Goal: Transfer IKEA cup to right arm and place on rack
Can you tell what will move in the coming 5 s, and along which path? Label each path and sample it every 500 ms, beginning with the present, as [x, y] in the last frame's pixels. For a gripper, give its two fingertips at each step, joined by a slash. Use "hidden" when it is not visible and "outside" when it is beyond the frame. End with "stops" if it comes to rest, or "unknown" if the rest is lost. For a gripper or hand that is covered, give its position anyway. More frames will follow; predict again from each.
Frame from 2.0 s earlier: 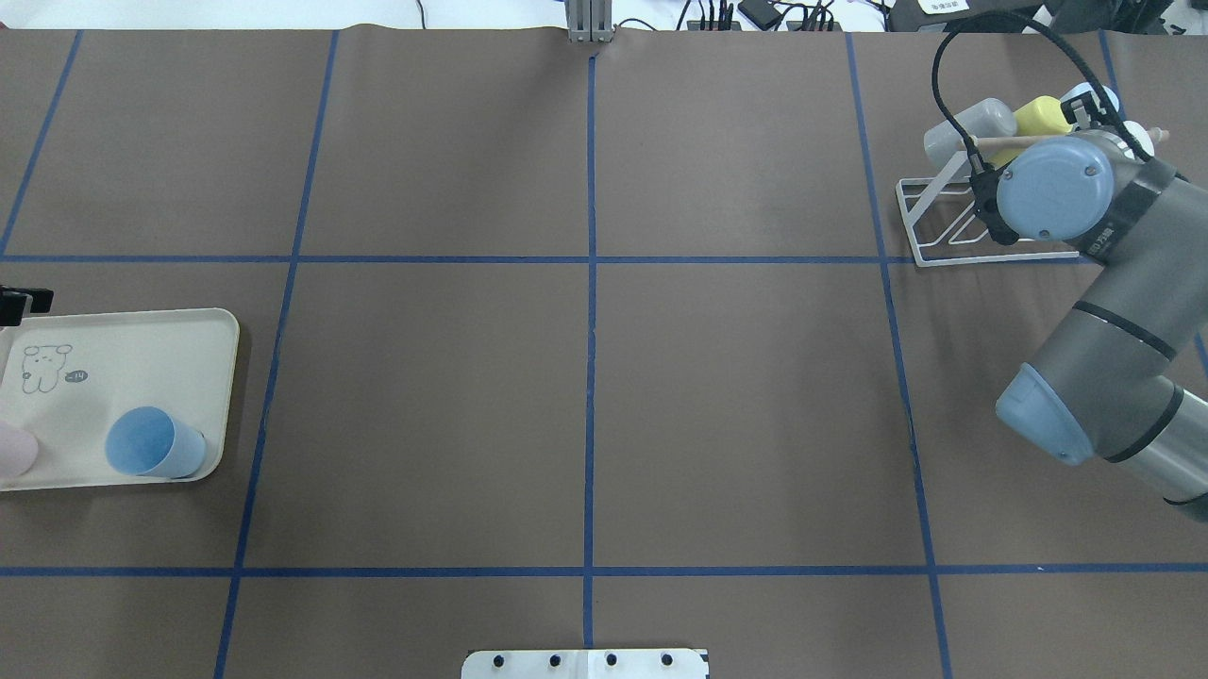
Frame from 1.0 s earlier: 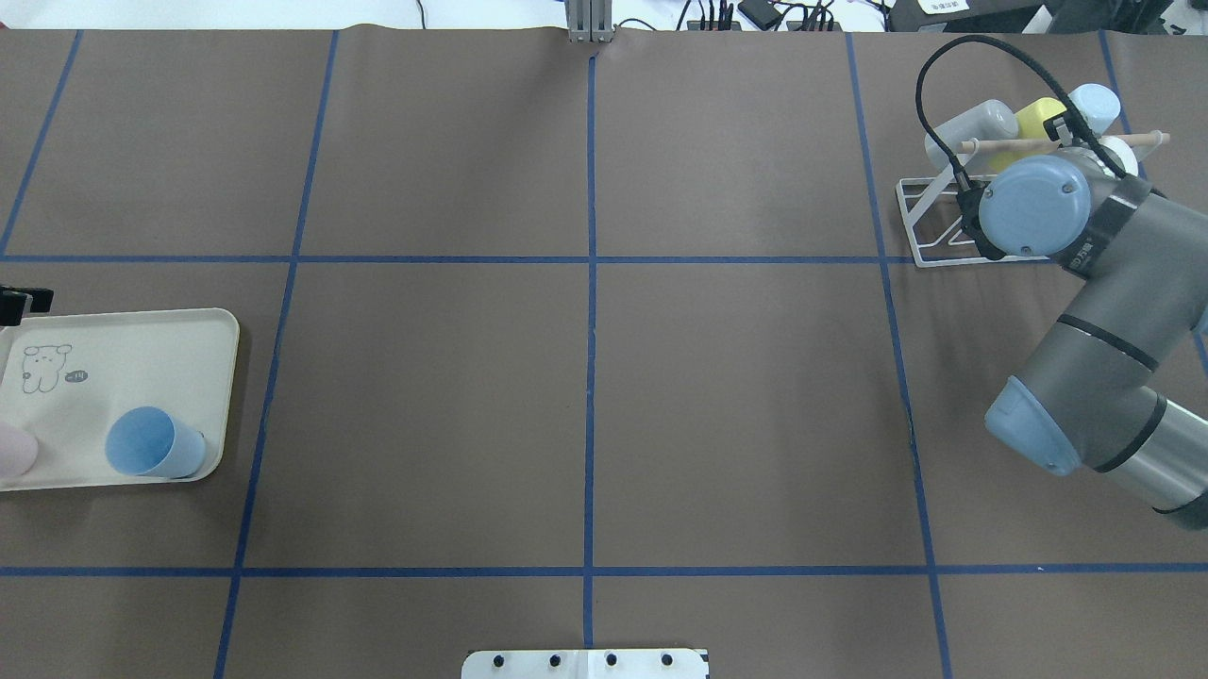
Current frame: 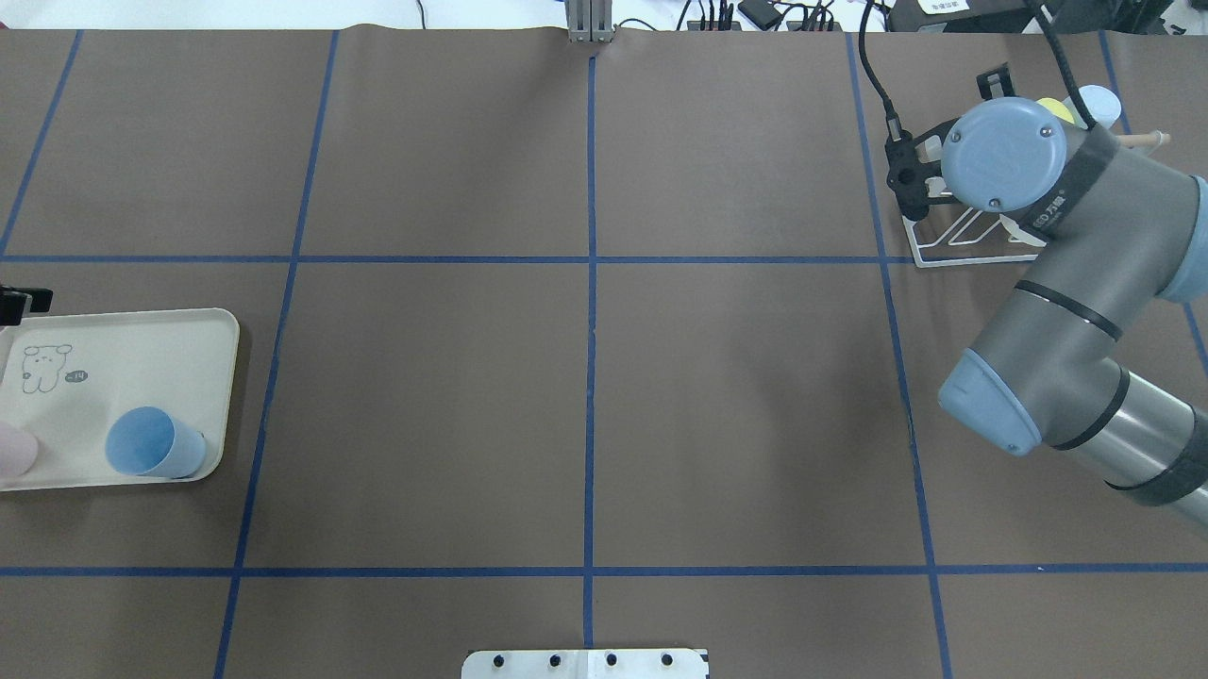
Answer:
pink cup: [4, 451] [4, 451] [4, 451] [4, 451] [4, 451] [3, 451] [1, 450] [11, 414] [29, 377] [84, 336] [214, 300]
robot's left gripper: outside/[47, 302] outside/[41, 313] outside outside outside outside outside outside outside [64, 300]/[65, 300] [235, 305]/[236, 305]
robot's right gripper: [1017, 181]/[998, 104] [880, 231]/[895, 148] [722, 299]/[768, 224] [681, 327]/[733, 254] [679, 330]/[730, 258] [676, 331]/[728, 258] [674, 333]/[725, 260] [653, 343]/[702, 270] [593, 376]/[641, 306] [545, 423]/[591, 355] [530, 443]/[571, 376]

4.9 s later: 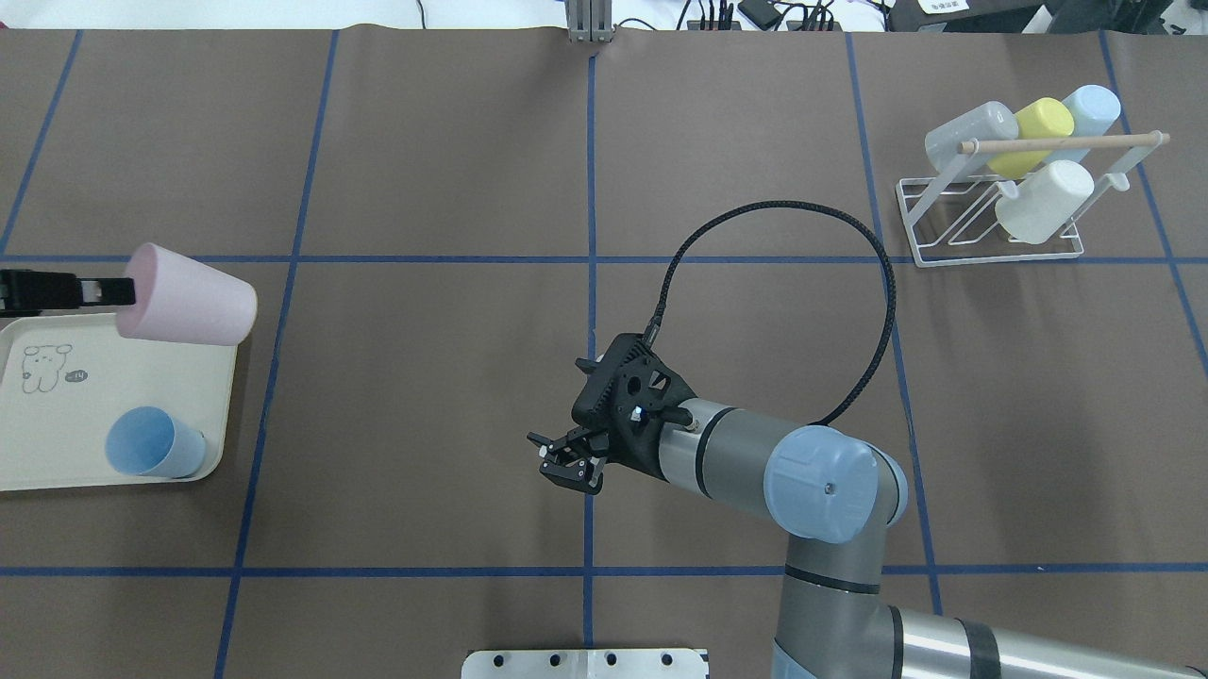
pink cup: [187, 296] [361, 323] [445, 339] [497, 358] [508, 375] [515, 383] [514, 384] [513, 380] [513, 377] [528, 366] [590, 323]
robot's left gripper: [206, 301]/[207, 301] [383, 325]/[384, 325] [441, 334]/[442, 333] [450, 351]/[451, 351] [469, 379]/[470, 379] [471, 386]/[472, 386] [470, 386]/[471, 385] [470, 385]/[471, 385] [466, 372]/[476, 369] [376, 329]/[418, 318] [195, 302]/[240, 311]
robot's right gripper: [530, 442]/[572, 375] [522, 444]/[562, 375] [510, 441]/[550, 369] [515, 425]/[549, 348] [514, 420]/[547, 341] [512, 424]/[545, 344] [512, 428]/[544, 349] [511, 416]/[536, 356] [512, 413]/[536, 355] [536, 400]/[559, 344] [596, 351]/[622, 302]

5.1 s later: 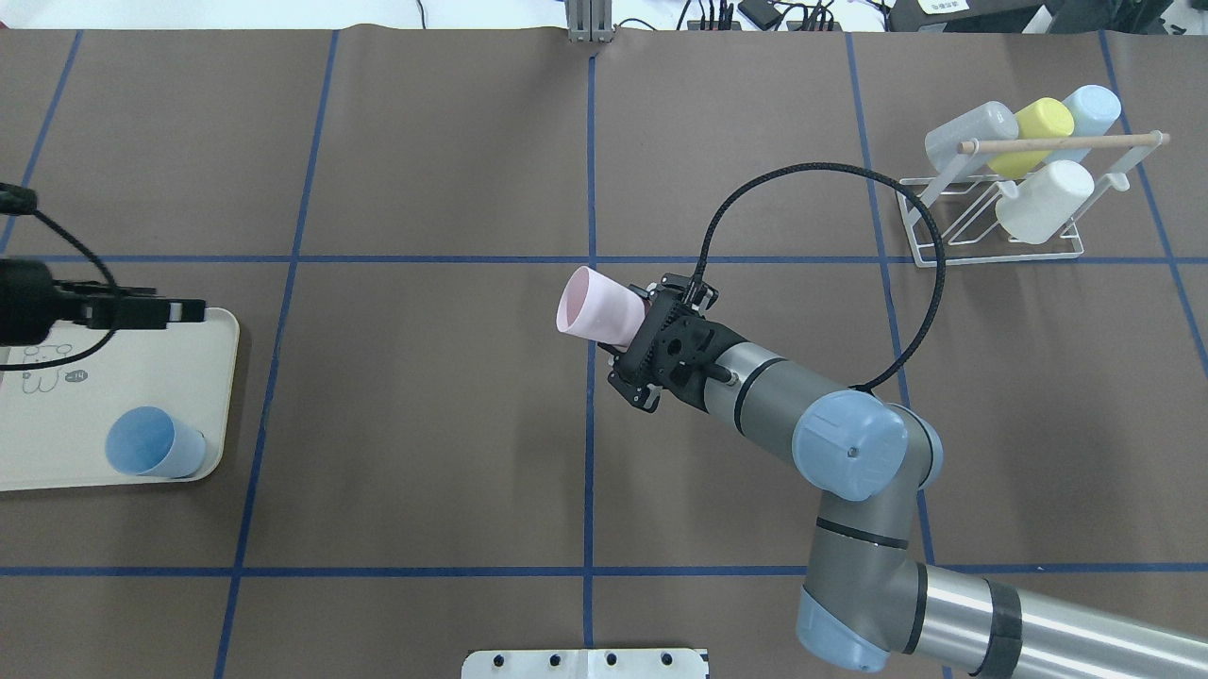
pink cup: [604, 309] [725, 249] [842, 191] hidden [1051, 162] [1041, 162] [1040, 162] [1036, 171] [1018, 187] [993, 204] hidden
robot's left gripper: [164, 300]/[210, 312] outside/[17, 319] outside outside outside outside outside outside outside outside outside
robot's right gripper: [604, 343]/[630, 294] [693, 292]/[716, 238] [871, 228]/[879, 163] [1056, 179]/[1038, 114] [1080, 184]/[1055, 127] [1066, 182]/[1040, 128] [1067, 183]/[1042, 131] [1067, 191]/[1041, 140] [1051, 206]/[1018, 139] [1017, 196]/[987, 126] [945, 210]/[930, 130]

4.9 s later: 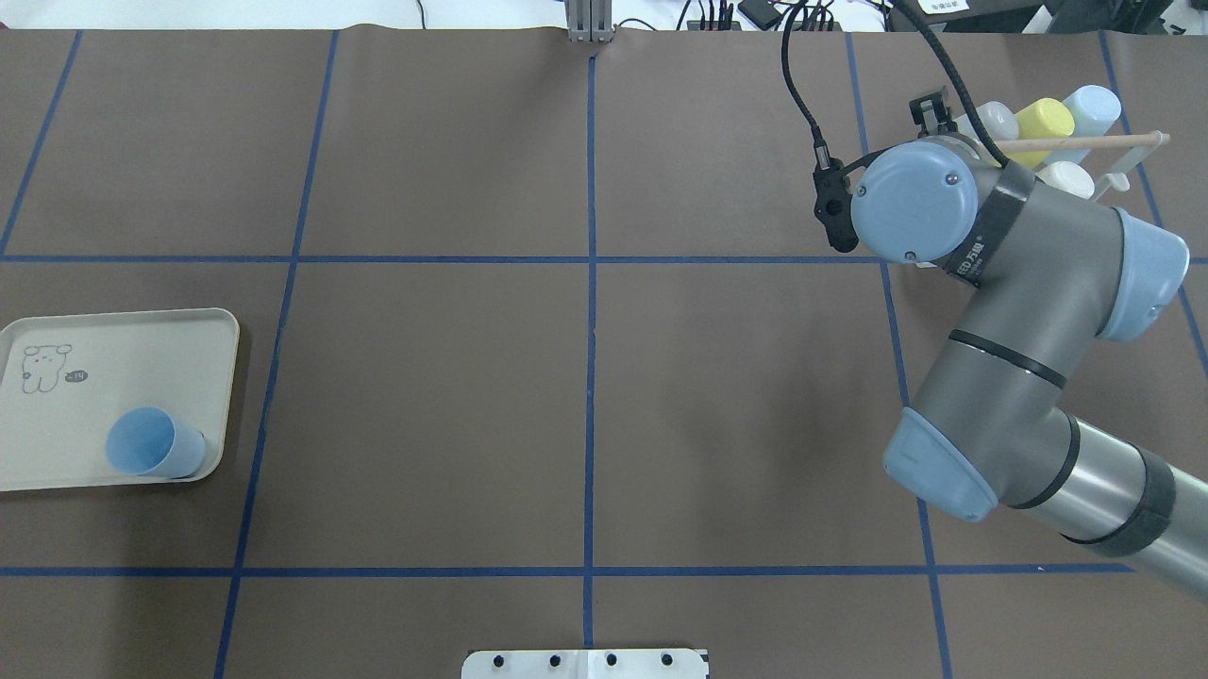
robot's left gripper: outside outside [14, 333]/[68, 348] [71, 385]/[127, 397] [75, 398]/[131, 408] [104, 405]/[131, 410] [113, 406]/[139, 412] [123, 409]/[134, 411] [125, 410]/[132, 412] [125, 411]/[133, 413] [130, 418]/[138, 420]
robot's right gripper: [959, 204]/[941, 125] [826, 257]/[840, 177] [685, 316]/[729, 246] [653, 347]/[699, 279] [652, 356]/[698, 289] stops

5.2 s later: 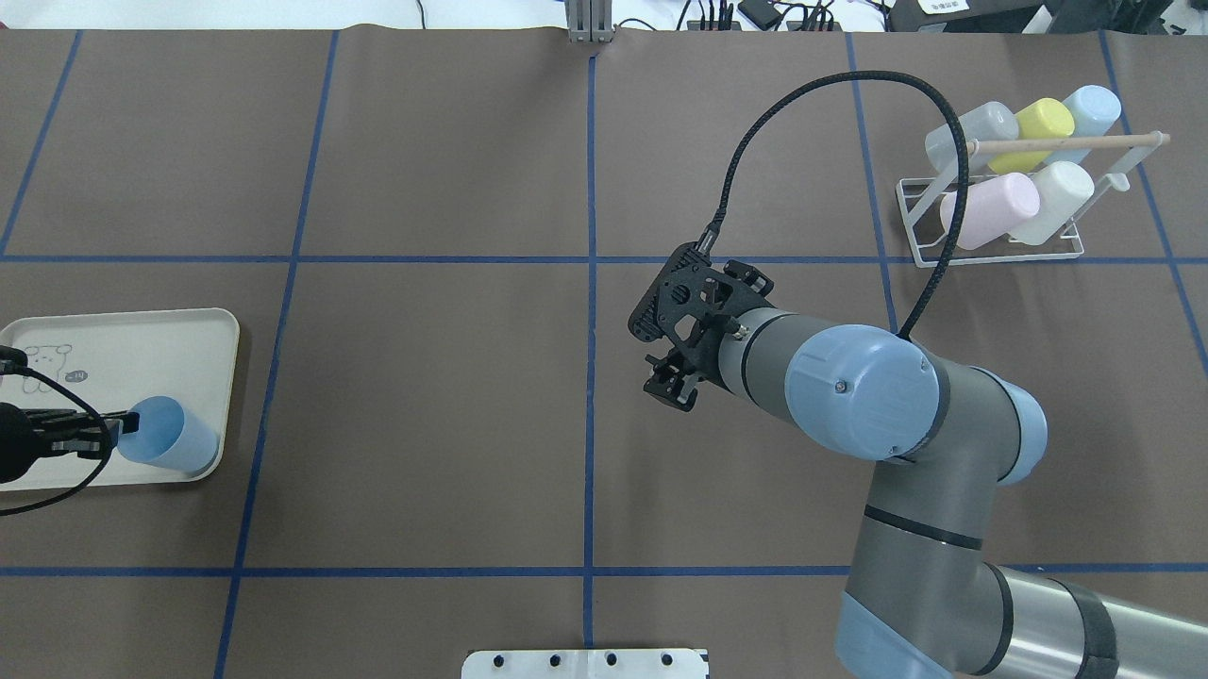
blue cup: [166, 436] [149, 438] [208, 409] [324, 367] [449, 365] [524, 408] [530, 417] stops
robot's left gripper: [131, 420]/[138, 422] [125, 427]/[126, 427] [134, 407]/[136, 407] [278, 357]/[279, 356] [403, 360]/[404, 359] [485, 404]/[487, 404] [489, 411]/[491, 411] [487, 414]/[488, 413] stops
robot's right gripper: [654, 360]/[699, 293] [647, 361]/[692, 294] [600, 389]/[642, 322] [560, 445]/[596, 376] [544, 472]/[577, 400] [527, 476]/[561, 402] [525, 474]/[559, 399] [523, 472]/[558, 397] [521, 467]/[553, 398] [521, 464]/[551, 400] [519, 462]/[545, 408]

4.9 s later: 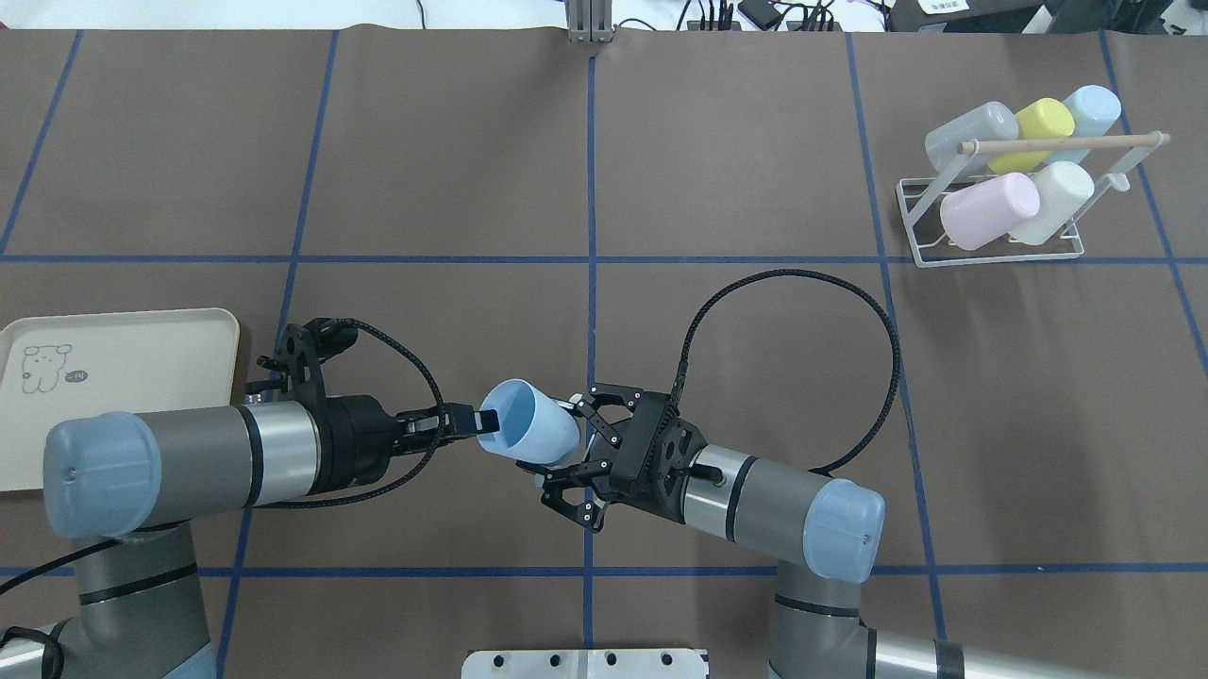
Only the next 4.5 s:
blue cup: [528, 424] [535, 416] [576, 362] [646, 287] [751, 242] [1068, 157] [1175, 129] [1201, 137] [1194, 151] [1178, 166]
robot's left gripper: [488, 422]/[495, 419] [425, 407]/[476, 394] [295, 381]/[359, 381] [130, 337]/[201, 355] outside/[36, 322] outside/[3, 314] outside/[5, 310] stops
robot's right gripper: [520, 462]/[545, 407] [530, 451]/[554, 398] [571, 400]/[594, 349] [647, 326]/[671, 275] [835, 254]/[845, 195] [1100, 175]/[1095, 112] outside outside outside outside

